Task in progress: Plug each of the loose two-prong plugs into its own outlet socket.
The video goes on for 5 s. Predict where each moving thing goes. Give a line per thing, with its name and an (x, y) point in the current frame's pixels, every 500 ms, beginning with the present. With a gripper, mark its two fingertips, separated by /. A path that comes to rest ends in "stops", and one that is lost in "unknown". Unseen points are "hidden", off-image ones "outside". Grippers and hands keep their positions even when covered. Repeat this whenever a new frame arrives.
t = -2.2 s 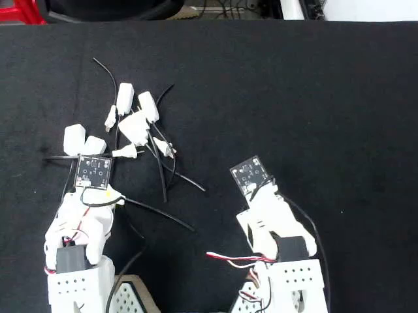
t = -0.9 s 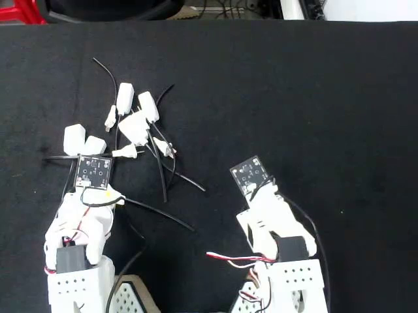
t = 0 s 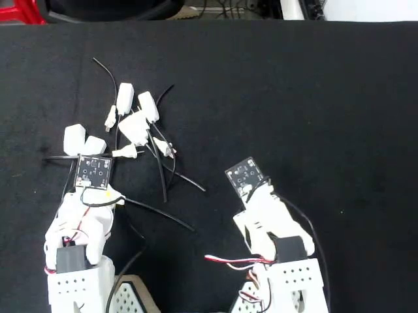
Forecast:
white two-prong plug with black cord: (126, 152) (126, 152) (126, 152) (126, 152) (126, 152) (126, 152) (124, 153) (122, 154) (123, 162) (124, 168) (124, 168)
left gripper: (95, 186)/(108, 187) (95, 184)/(109, 184) (89, 165)/(107, 165) (93, 142)/(114, 139) (112, 128)/(133, 118) (116, 132)/(139, 117) (119, 136)/(140, 120) (120, 136)/(138, 123) (120, 137)/(138, 127) (119, 138)/(137, 132) (121, 136)/(140, 134)
right gripper: (245, 198)/(252, 194) (240, 190)/(247, 186) (247, 170)/(256, 166) (257, 155)/(265, 153) (259, 156)/(267, 154) (256, 157)/(265, 154) stops

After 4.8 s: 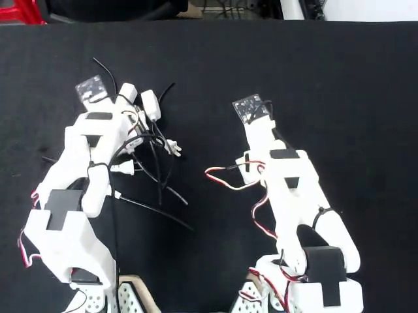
white outlet socket with black cord: (127, 138) (133, 135) (136, 167) (136, 232) (138, 231) stops
left gripper: (118, 138)/(137, 134) (124, 133)/(145, 134) (131, 156)/(150, 170) (129, 222)/(141, 244) (131, 221)/(139, 246) (127, 218)/(139, 243) (101, 202)/(125, 216) (67, 185)/(96, 182) (68, 197)/(87, 192) (76, 199)/(95, 200) (76, 199)/(95, 200)
right gripper: (255, 157)/(264, 155) (255, 157)/(264, 155) (255, 157)/(264, 155) (257, 156)/(265, 153) (257, 156)/(265, 153) (242, 151)/(252, 146) (225, 144)/(236, 138) (197, 138)/(210, 129) (172, 137)/(187, 126) (170, 139)/(186, 127) (167, 142)/(182, 129)

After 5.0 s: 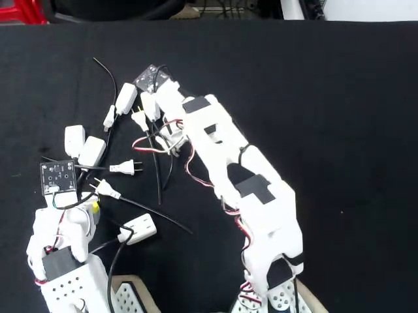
white two-prong plug with black cord: (169, 146) (168, 147) hidden hidden hidden hidden (155, 132) (164, 136) (167, 142) (165, 144) (159, 150)
left gripper: (76, 199)/(95, 200) (76, 199)/(95, 200) (76, 199)/(95, 200) (76, 199)/(95, 200) (76, 199)/(95, 200) (82, 186)/(108, 188) (121, 152)/(154, 160) (132, 147)/(164, 159) (133, 145)/(164, 156) (139, 151)/(168, 165) (127, 148)/(157, 155)
right gripper: (167, 142)/(182, 129) (163, 149)/(178, 136) (161, 150)/(172, 140) (161, 149)/(169, 141) (159, 141)/(168, 133) (166, 138)/(176, 130) (145, 131)/(156, 123) (155, 137)/(165, 130) (158, 142)/(169, 135) (156, 145)/(166, 137) (151, 150)/(161, 142)

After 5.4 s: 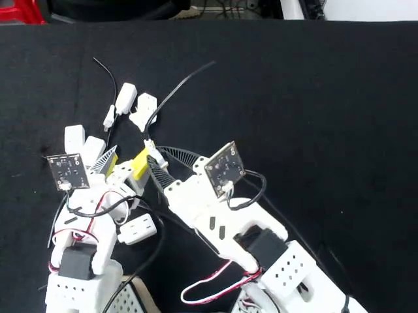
white two-prong plug with black cord: (155, 154) (154, 155) (160, 152) (164, 150) (158, 157) (166, 156) (178, 151) hidden hidden hidden hidden
left gripper: (117, 145)/(148, 146) (117, 149)/(147, 152) (128, 156)/(155, 163) (139, 162)/(165, 176) (124, 160)/(154, 169) (107, 160)/(145, 161) (102, 177)/(138, 178) (110, 203)/(127, 218) (123, 215)/(132, 241) (137, 211)/(147, 235) (152, 191)/(162, 211)
right gripper: (147, 155)/(157, 147) (146, 156)/(156, 148) (151, 153)/(161, 144) (155, 151)/(166, 143) (149, 158)/(160, 150) (157, 157)/(168, 149) (178, 154)/(189, 146) (218, 151)/(228, 145) (263, 141)/(274, 138) (277, 140)/(287, 137) (283, 138)/(294, 136)

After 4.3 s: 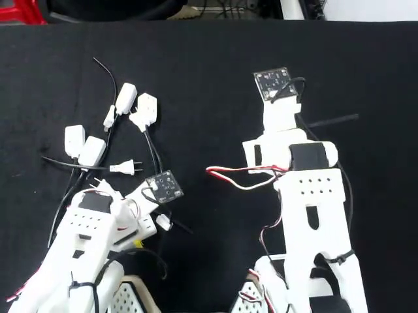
white outlet socket with black cord: (138, 229) hidden hidden (181, 179) stops
left gripper: (131, 219)/(141, 245) (146, 199)/(156, 221) (160, 179)/(171, 197) (178, 168)/(189, 186) (175, 170)/(189, 191) (147, 182)/(163, 200) (114, 196)/(133, 208) (101, 202)/(120, 212) (101, 202)/(120, 212) (101, 202)/(120, 212) (119, 188)/(142, 198)
right gripper: (274, 140)/(285, 138) (281, 139)/(291, 137) (287, 137)/(297, 136) (295, 137)/(306, 136) (293, 137)/(303, 136) (258, 150)/(268, 147) (216, 165)/(226, 160) (197, 170)/(207, 164) (193, 171)/(203, 165) (192, 174)/(204, 165) (209, 184)/(225, 175)

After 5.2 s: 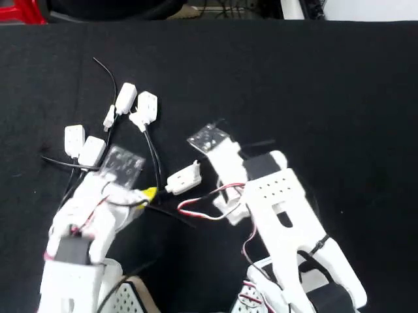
white outlet socket with black cord: (184, 179) (184, 179) (183, 173) (184, 132) (190, 124) (187, 138) stops
white two-prong plug with black cord: (195, 169) (195, 169) hidden hidden hidden (193, 122) stops
white outlet socket with black cord: (148, 107) (148, 107) (159, 104) (167, 104) hidden hidden (167, 104) stops
left gripper: (131, 178)/(157, 188) (166, 165)/(182, 186) (176, 165)/(187, 185) (178, 125)/(193, 138) (181, 118)/(199, 129) (175, 138)/(199, 155) (73, 168)/(104, 173) (60, 150)/(89, 151) (53, 136)/(81, 134) (68, 138)/(97, 136) (71, 142)/(97, 140)
right gripper: (220, 190)/(237, 181) (278, 181)/(295, 180) (276, 183)/(293, 181) (270, 188)/(287, 186) (268, 191)/(285, 188) (266, 192)/(283, 189) stops

